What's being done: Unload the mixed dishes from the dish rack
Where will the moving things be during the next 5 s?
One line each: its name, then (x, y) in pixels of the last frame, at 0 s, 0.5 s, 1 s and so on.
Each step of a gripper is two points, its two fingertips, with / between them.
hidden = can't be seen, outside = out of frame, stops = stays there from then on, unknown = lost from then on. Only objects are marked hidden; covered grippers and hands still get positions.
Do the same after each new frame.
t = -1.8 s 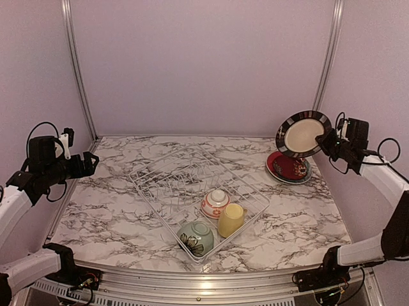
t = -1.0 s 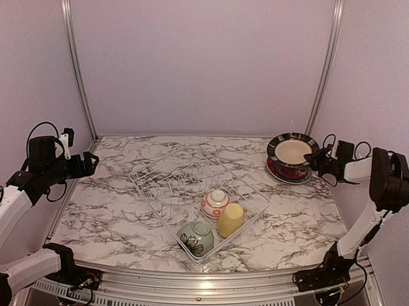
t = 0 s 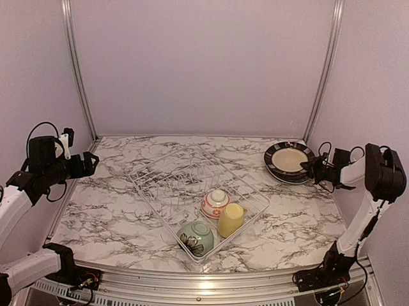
cream plate with dark striped rim: (289, 159) (290, 163) (296, 166) (295, 166) (292, 166) (292, 166) (292, 166) (292, 166) hidden hidden (292, 166)
robot's right gripper: (301, 163)/(302, 165) (301, 164)/(302, 170) (304, 163)/(311, 174) (305, 162)/(318, 173) (308, 157)/(324, 166) (254, 147)/(275, 145) (215, 208)/(231, 188) (223, 222)/(237, 201) (225, 225)/(237, 206) (225, 224)/(236, 207) (228, 212)/(242, 199)

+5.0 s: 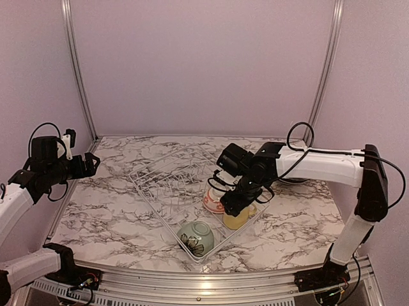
yellow mug: (237, 214) (236, 217) (238, 217) (238, 217) (235, 217) (227, 208) (220, 191) (214, 172) (212, 166) (209, 168) (207, 170)
robot's left gripper: (77, 164)/(99, 160) (78, 164)/(99, 160) (78, 164)/(99, 161) (78, 165)/(99, 161) (78, 165)/(100, 161) (78, 165)/(100, 161) (82, 162)/(102, 157) (149, 148)/(157, 140) (187, 164)/(194, 156) (197, 171)/(202, 165) (201, 167)/(202, 166)
robot's right gripper: (227, 212)/(242, 200) (223, 217)/(242, 200) (226, 221)/(242, 204) (226, 222)/(239, 206) (224, 221)/(236, 206) (219, 209)/(233, 196) (215, 182)/(228, 178) (208, 160)/(217, 164) (208, 153)/(212, 161) (208, 153)/(207, 162) (204, 158)/(203, 166)

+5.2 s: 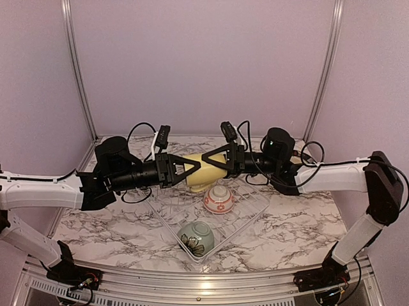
yellow mug: (205, 170) (149, 160) (99, 166) (84, 188) (91, 195) (94, 194) stops
green bowl with black flower: (196, 238) (196, 238) (196, 238) (196, 238) (196, 238) (196, 238) (196, 238) (195, 238) (194, 238) (195, 230) (197, 217)
robot's left gripper: (198, 166)/(199, 165) (153, 155)/(155, 155) (93, 157)/(95, 156) (95, 189)/(98, 189) (98, 194)/(101, 194) (95, 191)/(106, 191) (90, 179)/(109, 177) (93, 159)/(110, 151) (101, 157)/(115, 148) (118, 160)/(130, 151) (157, 178)/(170, 171)
robot's right gripper: (203, 157)/(201, 165) (210, 152)/(212, 160) (212, 168)/(221, 172) (203, 178)/(216, 177) (195, 199)/(209, 194) (190, 217)/(204, 207) (190, 231)/(204, 220) (194, 232)/(204, 224) (194, 228)/(203, 222) (199, 221)/(208, 219) (203, 200)/(210, 202)

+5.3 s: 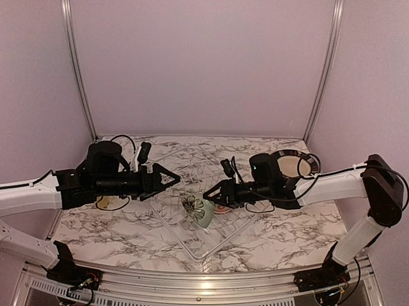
green bowl with black flower: (197, 210) (199, 209) (199, 207) (195, 196) (160, 178) (108, 202) (108, 220) (112, 225) stops
robot's left gripper: (165, 187)/(180, 179) (181, 207)/(195, 196) (197, 203)/(202, 197) (200, 198)/(202, 196) (174, 168)/(177, 168) (123, 202)/(125, 202) (119, 227)/(122, 227) (119, 230)/(127, 231) (114, 221)/(133, 224) (102, 193)/(126, 192) (98, 167)/(120, 161)
robot's right gripper: (204, 195)/(211, 199) (205, 193)/(210, 197) (205, 193)/(210, 198) (206, 189)/(211, 192) (209, 180)/(218, 182) (209, 184)/(221, 183) (205, 185)/(221, 180) (208, 196)/(226, 189) (209, 193)/(229, 185) (211, 194)/(227, 188) (213, 192)/(224, 188)

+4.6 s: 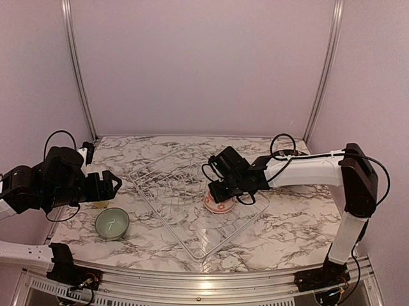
white bowl with orange pattern: (219, 200) (219, 201) (219, 197) (212, 192) (207, 189) (206, 187) (198, 184) (161, 178) (104, 200) (107, 211) (110, 223)
robot's left gripper: (98, 186)/(121, 182) (101, 165)/(123, 159) (142, 165)/(162, 159) (192, 188)/(202, 176) (206, 188)/(210, 177) (209, 183)/(209, 181) (204, 183)/(205, 182) (169, 171)/(171, 171) (117, 199)/(119, 199) (117, 217)/(120, 218) (110, 218)/(125, 221)
robot's right gripper: (212, 194)/(226, 188) (213, 194)/(224, 189) (219, 187)/(229, 186) (214, 179)/(219, 182) (213, 174)/(215, 178) (213, 173)/(215, 177) (213, 174)/(215, 179) (212, 175)/(216, 180) (209, 174)/(214, 179) (210, 175)/(215, 180) (215, 170)/(223, 173)

